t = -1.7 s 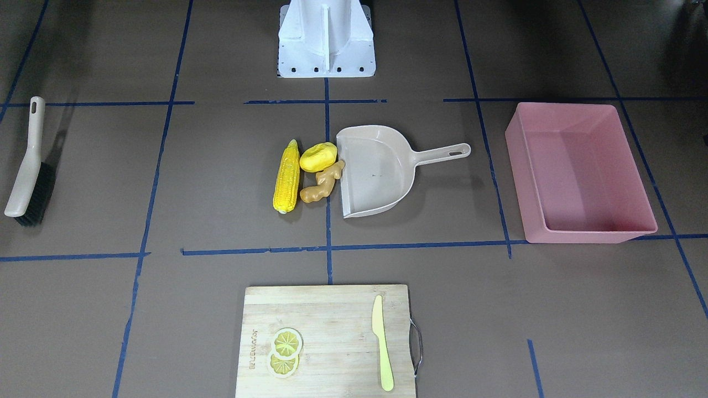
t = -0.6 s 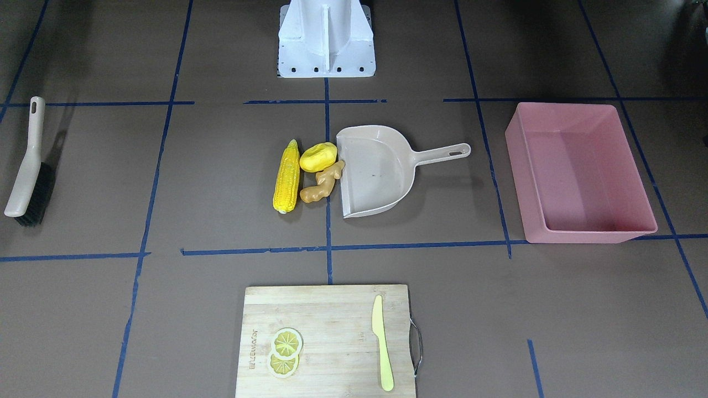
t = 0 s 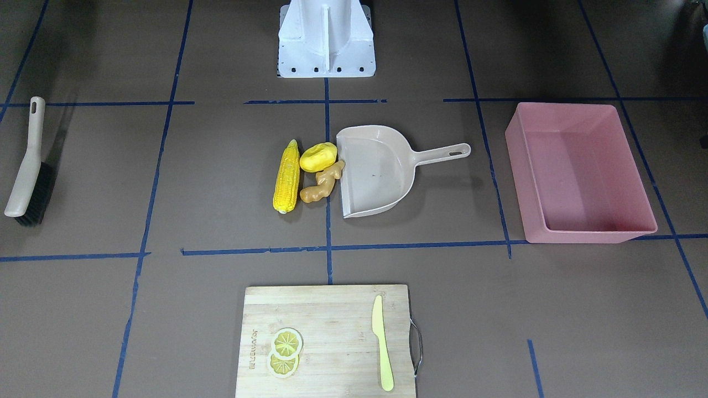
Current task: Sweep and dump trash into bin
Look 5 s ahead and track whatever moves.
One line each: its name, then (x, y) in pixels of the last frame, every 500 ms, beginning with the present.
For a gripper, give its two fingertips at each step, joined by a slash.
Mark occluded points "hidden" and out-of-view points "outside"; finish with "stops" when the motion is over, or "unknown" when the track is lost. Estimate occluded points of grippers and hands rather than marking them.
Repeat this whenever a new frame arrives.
white brush with black bristles: (31, 171) (31, 171) (31, 171) (31, 171) (31, 171) (32, 171) (39, 171) (68, 170) (97, 169) (118, 169) (133, 168)
robot's left gripper: outside/(701, 145) (684, 170)/(643, 157) (571, 189)/(536, 165) (518, 192)/(486, 163) (491, 192)/(461, 163) (485, 199)/(454, 170) (478, 196)/(448, 167) (461, 188)/(436, 156) (462, 178)/(445, 144) (453, 176)/(440, 145) (452, 162)/(441, 131)
robot's right gripper: outside (36, 138)/outside (66, 125)/(27, 125) (63, 122)/(24, 120) (72, 126)/(37, 124) (72, 128)/(43, 126) (63, 124)/(52, 124) (85, 119)/(74, 120) (118, 119)/(108, 121) (130, 120)/(120, 123) (141, 121)/(131, 124)

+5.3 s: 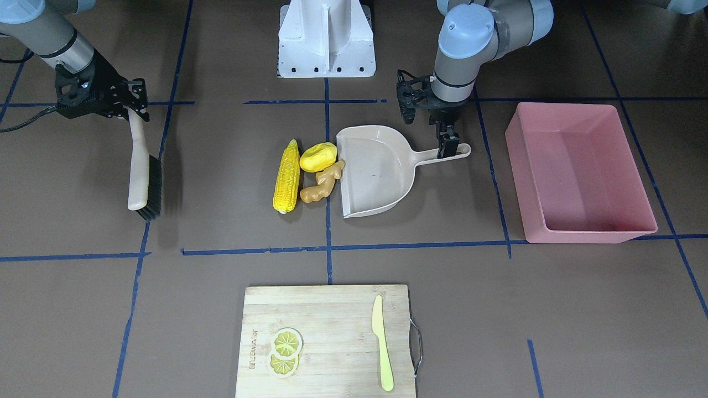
white brush with black bristles: (143, 168) (151, 167) (159, 166) (170, 163) (196, 156) (220, 151) (240, 151) (255, 151) (268, 151) (281, 153) (289, 154)
white dustpan: (384, 168) (384, 168) (384, 168) (384, 168) (385, 168) (385, 169) (386, 170) (384, 172) (378, 176) (368, 183) (364, 183)
yellow corn cob: (287, 178) (287, 178) (287, 178) (287, 178) (287, 178) (287, 178) (286, 178) (286, 178) (291, 178) (302, 179) (312, 177)
yellow oval potato: (319, 157) (319, 157) (319, 157) (319, 157) (319, 157) (319, 157) (319, 157) (319, 157) (322, 157) (328, 157) (336, 159)
tan ginger root: (323, 184) (323, 184) (323, 184) (323, 184) (323, 184) (323, 184) (323, 184) (323, 184) (327, 183) (335, 183) (345, 187)
robot's left gripper: (442, 156)/(434, 125) (438, 161)/(433, 130) (437, 167)/(432, 136) (436, 174)/(431, 145) (436, 171)/(433, 153) (436, 171)/(435, 160) (438, 171)/(436, 161) (435, 172)/(433, 161) (429, 176)/(427, 166) (417, 180)/(415, 170) (410, 178)/(407, 168)
robot's right gripper: (152, 120)/(142, 123) (166, 119)/(155, 122) (169, 119)/(159, 122) (186, 116)/(176, 119) (206, 108)/(197, 112) (229, 106)/(219, 109) (244, 104)/(234, 107) (263, 101)/(253, 104) (275, 106)/(266, 108) (292, 105)/(282, 107) (308, 106)/(298, 108)

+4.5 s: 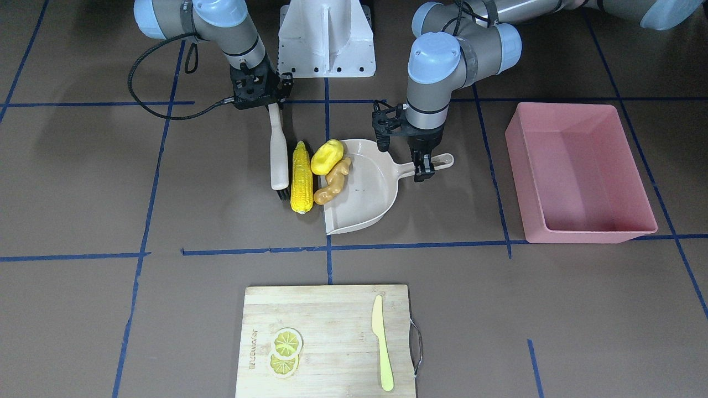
white brush with black bristles: (280, 153) (288, 154) (297, 155) (297, 155) (267, 152) (237, 149) (197, 159) (179, 166) (166, 172) (157, 176) (155, 178)
white dustpan: (368, 184) (364, 183) (360, 183) (358, 183) (360, 185) (363, 188) (421, 196) (500, 183) (581, 168) (640, 159) (658, 162)
yellow corn cob: (301, 179) (311, 177) (322, 174) (331, 173) (335, 175) (340, 177) (394, 189) (472, 177) (553, 163) (593, 159) (564, 173)
yellow oval potato: (327, 157) (335, 159) (343, 161) (349, 163) (354, 164) (358, 165) (410, 167) (486, 155) (565, 141) (608, 136) (588, 144)
tan ginger root: (334, 182) (344, 187) (355, 191) (364, 195) (371, 198) (378, 201) (443, 206) (522, 194) (603, 180) (645, 172) (618, 175)
robot's left gripper: (418, 180)/(415, 170) (410, 178)/(407, 168) (407, 179)/(405, 168) (408, 180)/(405, 170) (408, 180)/(405, 170) (422, 182)/(417, 170) (480, 180)/(472, 168) (566, 165)/(553, 152) (662, 148)/(649, 136) outside outside
robot's right gripper: (290, 105)/(280, 107) (307, 106)/(297, 108) (311, 107)/(301, 109) (309, 109)/(299, 111) (300, 97)/(290, 99) (256, 97)/(245, 98) (218, 107)/(207, 108) (203, 114)/(191, 115) (188, 119)/(176, 119) (179, 122)/(167, 122) (178, 124)/(165, 125)

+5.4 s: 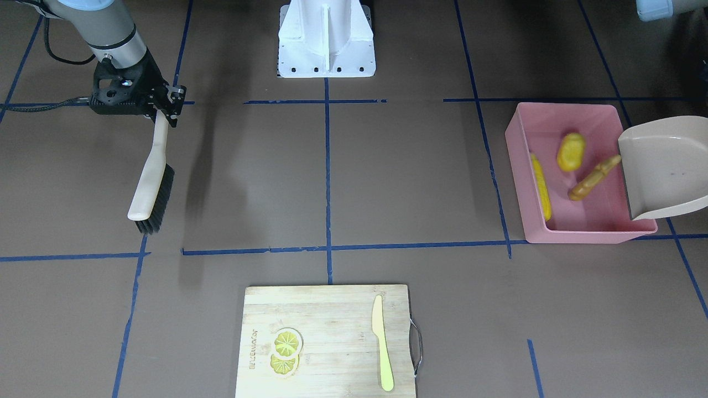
white brush with black bristles: (154, 179) (158, 179) (163, 179) (168, 179) (170, 180) (172, 181) (172, 182) (159, 184) (120, 179) (65, 172) (31, 169)
white dustpan: (675, 165) (637, 161) (588, 159) (515, 162) (463, 162) (421, 161) (386, 160) stops
yellow oval potato: (571, 151) (562, 147) (555, 144) stops
tan ginger root: (594, 178) (582, 168) (574, 161) stops
robot's left gripper: outside outside (662, 157)/(654, 145) (541, 162)/(536, 150) (457, 158)/(454, 147) (434, 157)/(432, 144) (429, 160)/(427, 145) (450, 170)/(442, 139) (561, 179)/(531, 147) (668, 166)/(622, 142) (705, 167)/(655, 147)
robot's right gripper: (180, 125)/(167, 125) (182, 125)/(170, 125) (188, 125)/(176, 126) (194, 125)/(182, 126) (196, 127)/(184, 128) (198, 128)/(186, 129) (198, 128)/(186, 129) (191, 130)/(179, 130) (150, 125)/(137, 125) (99, 117)/(87, 117) (61, 117)/(50, 118)

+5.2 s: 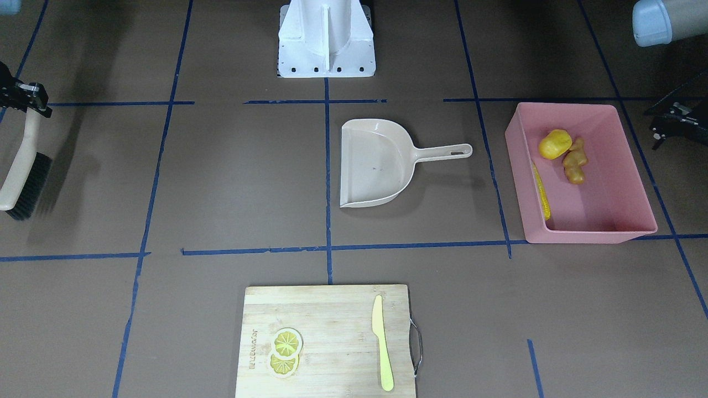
white brush with black bristles: (23, 168) (31, 166) (39, 164) (46, 161) stops
robot's left gripper: outside/(657, 147) outside/(659, 148) outside/(658, 149) outside/(658, 149) outside/(663, 149) outside/(698, 153) outside outside outside stops
robot's right gripper: (57, 116)/(46, 116) (59, 113)/(48, 113) (66, 112)/(55, 113) (69, 113)/(54, 113) (57, 110)/(21, 110) outside outside outside outside outside outside

